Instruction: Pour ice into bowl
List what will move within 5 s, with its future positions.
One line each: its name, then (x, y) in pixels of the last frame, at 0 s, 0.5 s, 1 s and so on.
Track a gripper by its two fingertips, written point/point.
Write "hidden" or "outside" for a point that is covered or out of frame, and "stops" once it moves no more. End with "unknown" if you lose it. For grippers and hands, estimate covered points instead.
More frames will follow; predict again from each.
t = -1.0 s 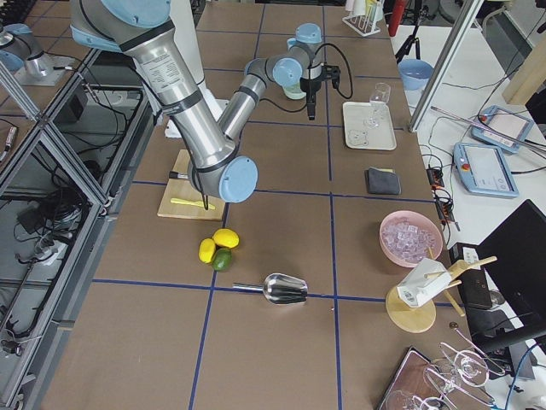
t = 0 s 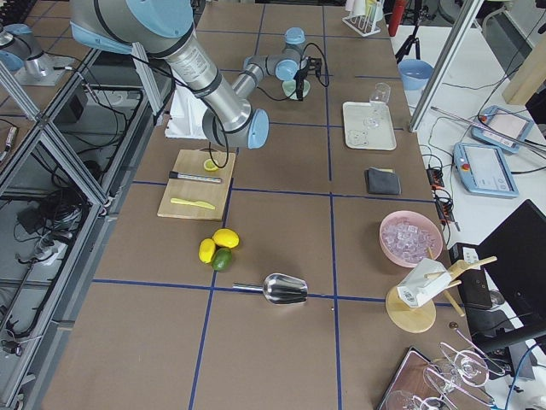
pale green bowl: (296, 89) (297, 88) (301, 85) (307, 85) (319, 113) (318, 156) (308, 191) (297, 202) (293, 207) stops
robot's right gripper: (302, 87)/(301, 101) (299, 88)/(298, 101) (298, 96)/(297, 98) (306, 93)/(306, 94) (321, 121)/(321, 122) (322, 175)/(322, 176) (308, 207)/(308, 208) (298, 225)/(299, 229) (311, 223)/(315, 244) (314, 244)/(322, 272) (306, 254)/(312, 283)

